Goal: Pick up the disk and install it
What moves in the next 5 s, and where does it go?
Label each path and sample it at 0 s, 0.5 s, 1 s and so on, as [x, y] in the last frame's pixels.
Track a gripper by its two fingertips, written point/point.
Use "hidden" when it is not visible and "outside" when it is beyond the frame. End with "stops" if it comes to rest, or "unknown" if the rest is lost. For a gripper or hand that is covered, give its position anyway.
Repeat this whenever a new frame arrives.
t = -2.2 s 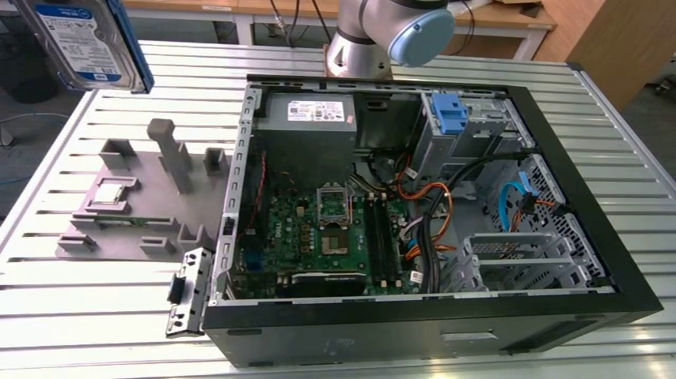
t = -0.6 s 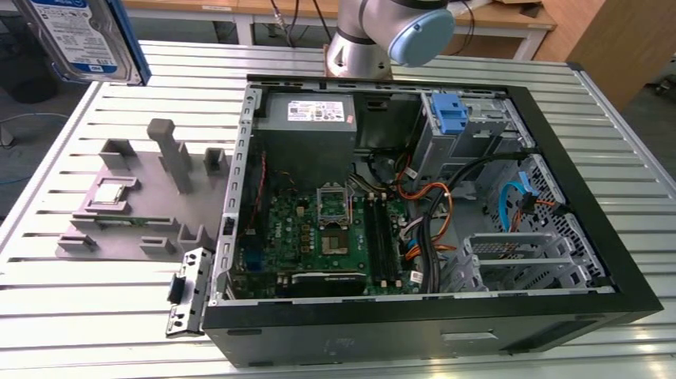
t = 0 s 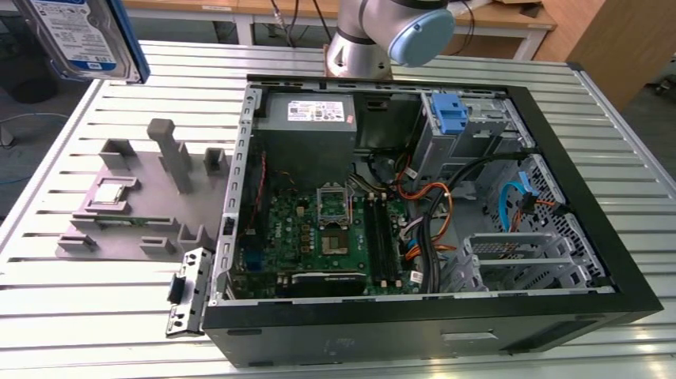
hard drive in blue caddy: [76, 20] [75, 16] [74, 12] [73, 7] [74, 7] [76, 7] stops

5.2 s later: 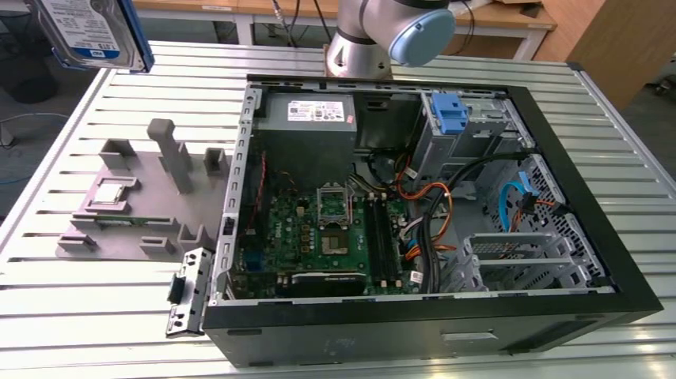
hard drive in blue caddy: [81, 5] [83, 5] [85, 5] [86, 4] [87, 3] [87, 3] [88, 3] [90, 3] [92, 3] [97, 4] [102, 4]

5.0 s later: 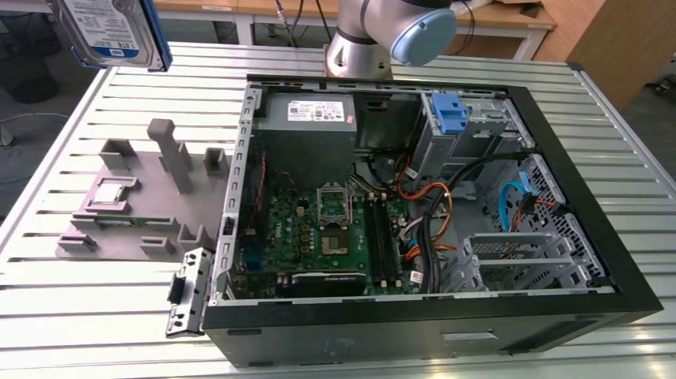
hard drive in blue caddy: [102, 4] [104, 4] [105, 4] [105, 4] [105, 6] [104, 7] [103, 9] [106, 11] [110, 11] [111, 11] [117, 12]

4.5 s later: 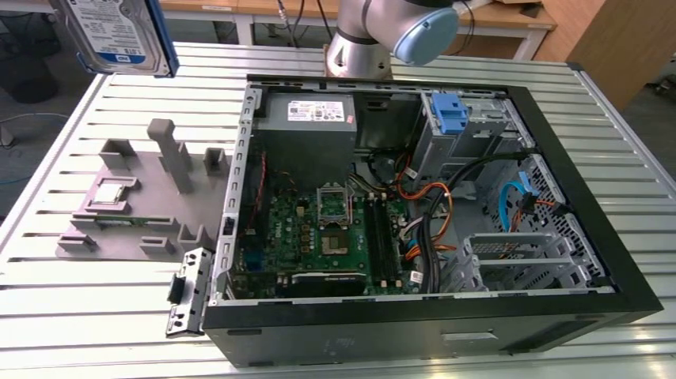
hard drive in blue caddy: [111, 11] [117, 12] [125, 12] [133, 12] [142, 12] [150, 12] [155, 13] [155, 13] [155, 13] [163, 13] [174, 14]

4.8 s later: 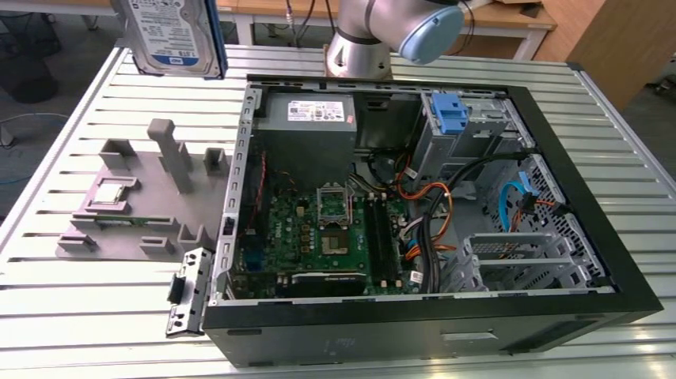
hard drive in blue caddy: [167, 14] [184, 15] [202, 16] [219, 17] [238, 19] [259, 20] [279, 21] [299, 23] [319, 25] [339, 26] [358, 28]

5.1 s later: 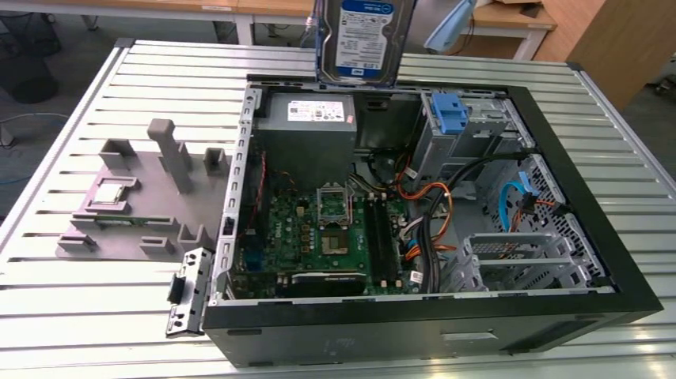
hard drive in blue caddy: [362, 28] [372, 30] [379, 34] [384, 39] [387, 44] [388, 47] stops
gripper: outside outside outside/[388, 2] outside/[392, 7] [393, 0]/[395, 13] [394, 5]/[396, 17] stops

